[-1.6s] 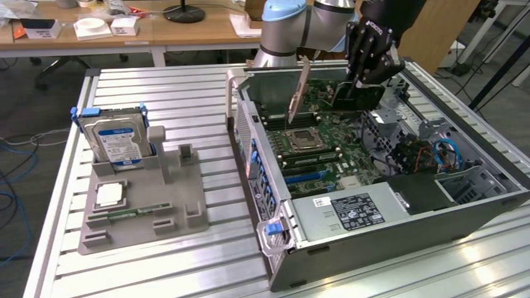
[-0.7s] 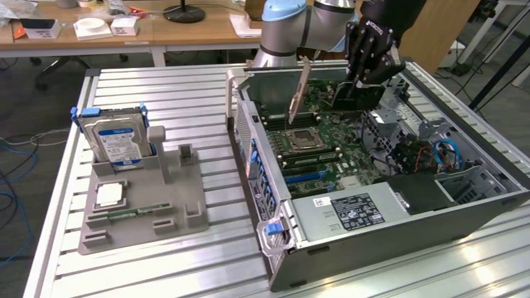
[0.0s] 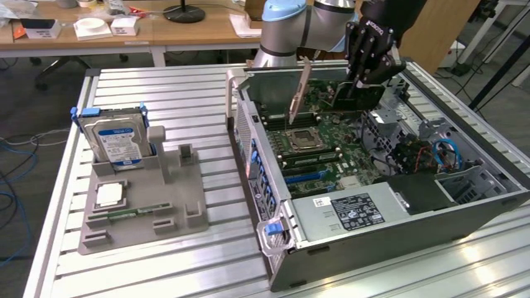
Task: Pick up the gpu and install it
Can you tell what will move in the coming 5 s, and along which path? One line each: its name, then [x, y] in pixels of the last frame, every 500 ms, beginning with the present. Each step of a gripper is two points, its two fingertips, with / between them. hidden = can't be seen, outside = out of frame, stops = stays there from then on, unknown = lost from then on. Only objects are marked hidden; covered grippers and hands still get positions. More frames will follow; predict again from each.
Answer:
graphics card with metal bracket: [339, 95] [339, 96] [339, 97] [339, 99] [339, 101] [338, 103] [338, 105] [336, 109] [335, 112] [334, 116] [333, 120]
gripper: [347, 92]/[351, 98] [347, 92]/[351, 98] [347, 92]/[352, 98] [347, 92]/[351, 98] [347, 94]/[351, 100] [346, 97]/[351, 103] [345, 101]/[350, 107] [344, 105]/[348, 111] [343, 109]/[347, 115] [341, 112]/[345, 119] [340, 116]/[344, 122]

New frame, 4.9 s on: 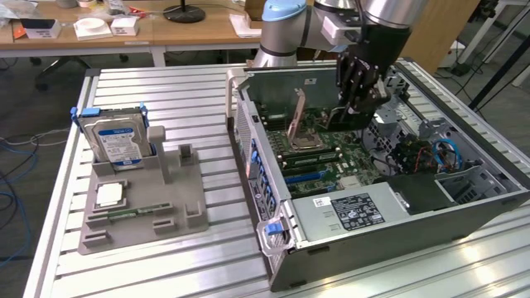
graphics card with metal bracket: [333, 119] [332, 121] [331, 123] [329, 125] [325, 129] [321, 132] [318, 136] [316, 140] [315, 143] [314, 146] [313, 150]
gripper: [340, 115]/[344, 122] [339, 118]/[343, 124] [339, 119]/[343, 125] [336, 122]/[340, 128] [332, 125]/[336, 131] [329, 128]/[332, 134] [325, 131]/[328, 137] [323, 134]/[326, 140] [322, 137]/[325, 144] [320, 141]/[324, 148] [320, 145]/[323, 152]

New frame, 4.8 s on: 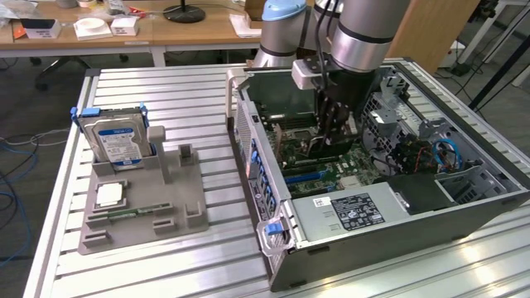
graphics card with metal bracket: [313, 148] [312, 152] [311, 155] [309, 159] stops
gripper: [320, 144]/[323, 150] [320, 147]/[323, 154] [318, 150]/[321, 157] [315, 155]/[318, 162] stops

